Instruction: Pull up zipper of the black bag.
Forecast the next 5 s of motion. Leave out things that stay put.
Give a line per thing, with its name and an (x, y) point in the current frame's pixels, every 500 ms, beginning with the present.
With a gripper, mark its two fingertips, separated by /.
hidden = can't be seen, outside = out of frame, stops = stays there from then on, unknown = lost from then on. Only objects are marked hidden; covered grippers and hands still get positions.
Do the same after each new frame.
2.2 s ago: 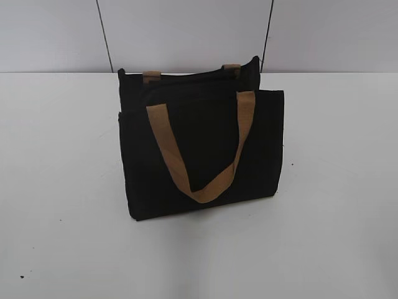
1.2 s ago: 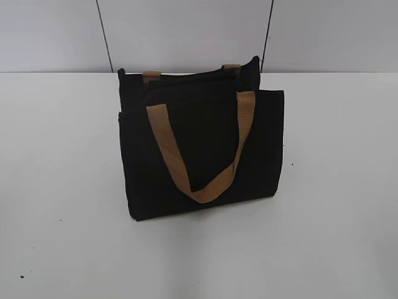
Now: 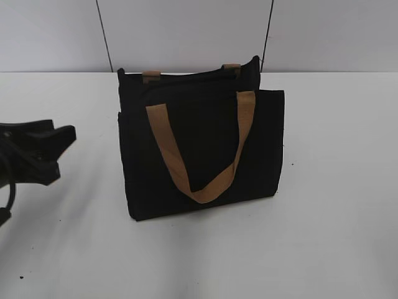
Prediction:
robot's left gripper: (51, 124)/(70, 130) (117, 161)/(129, 169) (138, 147)/(147, 155) (143, 148)/(144, 148) (128, 140)/(128, 140) (118, 134)/(118, 134) (130, 146)/(140, 155) (140, 140)/(149, 149) (148, 139)/(149, 141) (132, 131)/(133, 132) (127, 123)/(130, 126)

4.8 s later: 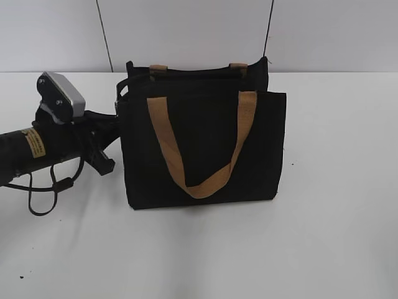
metal zipper pull with ring: (116, 108) hidden hidden hidden hidden hidden hidden hidden hidden (117, 113) (101, 78)
robot's left gripper: (128, 122)/(130, 123) (131, 133)/(137, 141) (119, 131)/(125, 137) (132, 134)/(138, 140) (137, 140)/(143, 147) (133, 140)/(139, 148) (136, 143)/(142, 151) (146, 146)/(152, 154) (147, 144)/(148, 146) (133, 131)/(134, 133) (107, 83)/(109, 85)

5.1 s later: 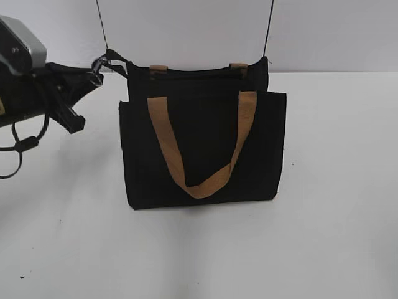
metal zipper pull with ring: (98, 70) (108, 70) (109, 54) (110, 52) (114, 53) (113, 51) (111, 50) (113, 49) (114, 49) (126, 50) (141, 59)
robot's left gripper: (101, 76)/(103, 78) (71, 41)/(72, 43) (70, 14)/(72, 16) (78, 14)/(80, 15) (79, 12)/(81, 13) (79, 12)/(80, 13) (79, 12)/(80, 13) (79, 12)/(80, 13) (76, 9)/(78, 10) (73, 26)/(75, 28) (65, 45)/(67, 47)
robot's right gripper: outside outside outside (269, 41)/(305, 31) (133, 74)/(157, 62) (108, 64)/(126, 55) (105, 64)/(118, 58) (110, 67)/(111, 66) (113, 69)/(113, 69) (145, 66)/(145, 66) (170, 82)/(170, 82)

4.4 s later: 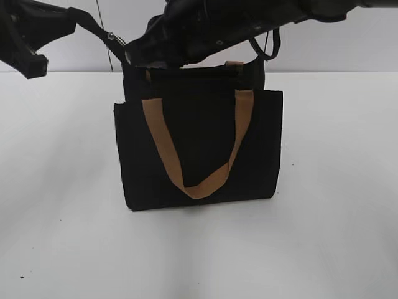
metal zipper pull with ring: (123, 48) (138, 57) (152, 66) (184, 70) (227, 77) (257, 80) (245, 83) stops
robot's left gripper: (73, 19)/(75, 21) (68, 44)/(70, 45) (53, 50)/(55, 52) (52, 84)/(54, 85) (52, 85)/(54, 87) (54, 85)/(55, 87) (45, 78)/(55, 84) (18, 119)/(48, 125) (29, 165)/(58, 175) outside outside
robot's right gripper: (140, 61)/(140, 61) (165, 81)/(165, 81) (176, 71)/(176, 71) (211, 74)/(211, 74) (249, 79)/(249, 79) (284, 74)/(284, 74) (283, 67)/(295, 50) (273, 53)/(298, 27) (297, 43)/(328, 19) outside outside

